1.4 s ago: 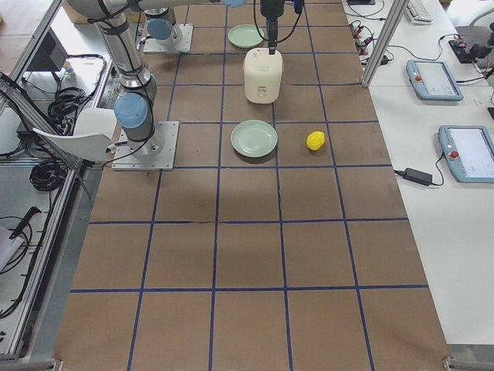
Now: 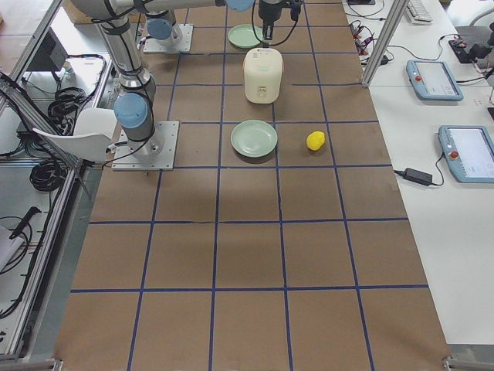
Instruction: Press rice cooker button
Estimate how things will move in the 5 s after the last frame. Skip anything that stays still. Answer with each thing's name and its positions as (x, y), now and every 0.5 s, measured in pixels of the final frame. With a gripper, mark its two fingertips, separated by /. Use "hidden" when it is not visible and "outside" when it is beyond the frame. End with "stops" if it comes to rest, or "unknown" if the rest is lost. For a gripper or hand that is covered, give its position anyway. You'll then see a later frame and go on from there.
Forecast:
black robot gripper: (266, 48)/(266, 46) (263, 50)/(263, 49) (261, 53)/(261, 51) (262, 57)/(262, 55) (263, 60)/(263, 59) (263, 63)/(263, 62) (263, 66)/(263, 65) stops

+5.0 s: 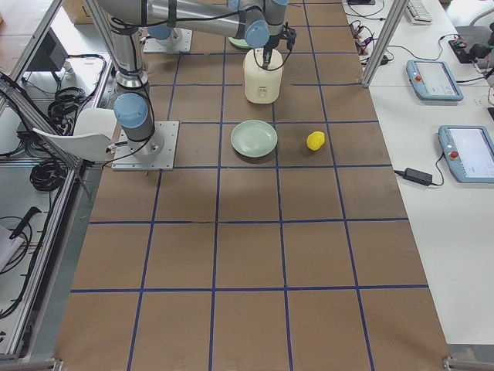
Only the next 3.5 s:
cream rice cooker with hinged lid: (263, 76) (263, 71) (263, 67) (263, 63) stops
black robot gripper: (265, 70)/(265, 68) (270, 64)/(270, 63) (275, 59)/(275, 58) (280, 54)/(280, 53) (277, 54)/(277, 53) (274, 54)/(274, 53) stops

